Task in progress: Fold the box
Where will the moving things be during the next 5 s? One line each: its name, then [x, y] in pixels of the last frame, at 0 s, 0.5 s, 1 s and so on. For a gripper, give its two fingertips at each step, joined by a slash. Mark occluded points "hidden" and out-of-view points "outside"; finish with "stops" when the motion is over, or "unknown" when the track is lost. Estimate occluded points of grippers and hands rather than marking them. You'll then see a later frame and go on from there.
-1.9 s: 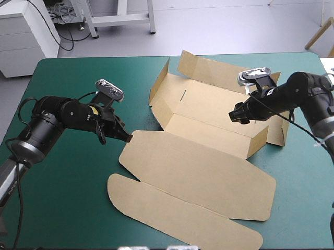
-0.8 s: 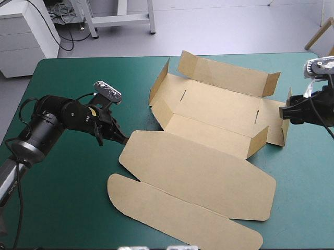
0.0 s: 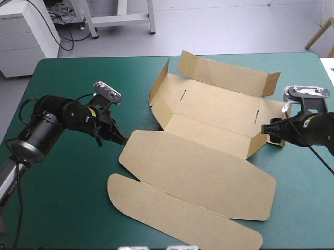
brown cardboard box: [202, 148] [202, 148] [202, 148] [202, 148] [202, 149] [202, 149] [206, 151] [201, 144] [190, 145] [181, 155] [175, 162]
left gripper: [126, 143]/[125, 144] [126, 143]/[124, 144] [126, 143]/[124, 144] [126, 143]/[124, 144] [126, 143]/[124, 144] [127, 142]/[125, 143] [126, 140]/[124, 141] [121, 134]/[119, 136] [119, 134]/[117, 136] stops
right gripper: [262, 129]/[271, 140] [265, 122]/[271, 133] [257, 128]/[271, 138] [250, 135]/[270, 143] [249, 137]/[265, 143] [253, 137]/[258, 138] [250, 125]/[252, 126] [228, 109]/[229, 109] [208, 105]/[209, 104] [185, 108]/[186, 106] [169, 116]/[169, 114]

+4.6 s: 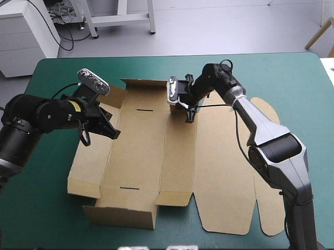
left gripper: [118, 135]/[117, 137] [117, 136]/[116, 138] [116, 134]/[114, 136] [115, 133]/[113, 135] [111, 135]/[109, 136] [92, 134]/[90, 136] [60, 124]/[58, 128] [32, 121]/[25, 129] [40, 126]/[26, 137] [65, 141]/[49, 150] [92, 157]/[77, 166]
right gripper: [179, 109]/[180, 107] [168, 117]/[169, 114] [170, 111]/[173, 105] [189, 90]/[193, 87] [228, 78]/[231, 78] [260, 97]/[263, 98] [273, 125]/[275, 126] [275, 130]/[277, 130] stops

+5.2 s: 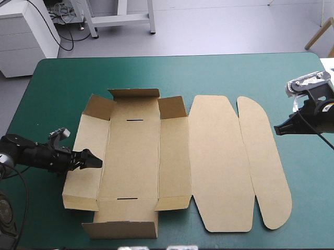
brown cardboard box: [176, 162] [176, 162] [181, 161] [181, 155] [189, 148] [197, 155] [184, 168] [180, 173] stops
left gripper: [102, 164]/[88, 172] [105, 164]/[92, 172] [100, 171]/[98, 172] [101, 156]/[99, 157] [112, 132]/[111, 134] [134, 117]/[133, 117] [143, 105]/[143, 103] [150, 113]/[150, 111] [147, 118]/[147, 116] [145, 120]/[145, 118] [145, 120]/[145, 118]
right gripper: [275, 131]/[277, 131] [274, 131]/[275, 131] [273, 131]/[275, 131] [275, 131]/[277, 131] [279, 133]/[280, 133] [281, 133]/[282, 134] [282, 132]/[283, 132] [281, 128]/[283, 129] [280, 116]/[286, 118] [270, 84]/[280, 94] [253, 81]/[267, 89]

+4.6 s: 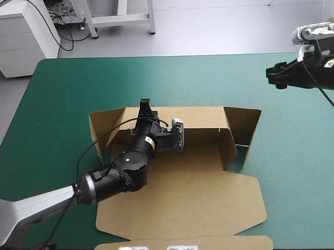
right gripper: [267, 73]/[277, 85] [248, 83]/[263, 90] [236, 93]/[254, 97] [238, 103]/[251, 107] [239, 117]/[246, 119] [238, 130]/[242, 132] [229, 142]/[232, 143] [216, 155]/[220, 155] [210, 156]/[218, 155] [210, 148]/[220, 148] [213, 144]/[221, 144]

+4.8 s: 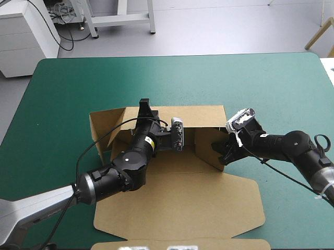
brown cardboard box: [175, 177] [176, 178] [176, 180] [176, 180] [176, 180] [177, 180] [180, 178] [189, 173] [195, 171] [200, 170] [199, 166]
left gripper: [145, 120]/[145, 118] [157, 130]/[163, 121] [168, 140]/[180, 125] [145, 126]/[158, 112] [122, 112]/[136, 100] [94, 97]/[104, 89] [68, 94]/[71, 92] [62, 107]/[63, 106] stops
right gripper: [212, 145]/[221, 145] [215, 141]/[221, 141] [218, 136]/[221, 136] [218, 136]/[221, 136] [218, 136]/[221, 136] [218, 136]/[221, 137] [222, 133]/[225, 134] [231, 125]/[234, 126] [233, 123]/[236, 123] [229, 117]/[232, 116] [221, 113]/[231, 111]

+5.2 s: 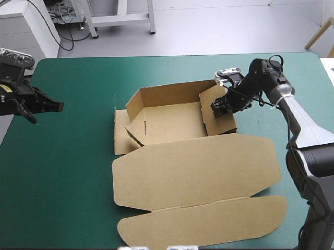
brown cardboard box: [197, 164] [197, 164] [197, 164] [196, 163] [196, 163] [199, 166] [212, 158] [231, 142] [234, 137] [230, 137] [226, 136]
left gripper: [62, 108]/[63, 107] [62, 108]/[63, 107] [62, 108]/[63, 107] [63, 108]/[64, 107] [63, 108]/[65, 107] [64, 108]/[65, 107] [61, 108]/[63, 107] [57, 109]/[59, 108] [74, 113]/[75, 112] [100, 119]/[101, 118] [126, 125]/[126, 123]
right gripper: [216, 115]/[231, 111] [233, 93]/[241, 96] [232, 94]/[243, 97] [221, 107]/[238, 106] [217, 113]/[232, 111] [219, 112]/[226, 111] [236, 101]/[240, 101] [265, 83]/[270, 83] [271, 77]/[277, 78] [269, 77]/[275, 78] [266, 77]/[272, 78]

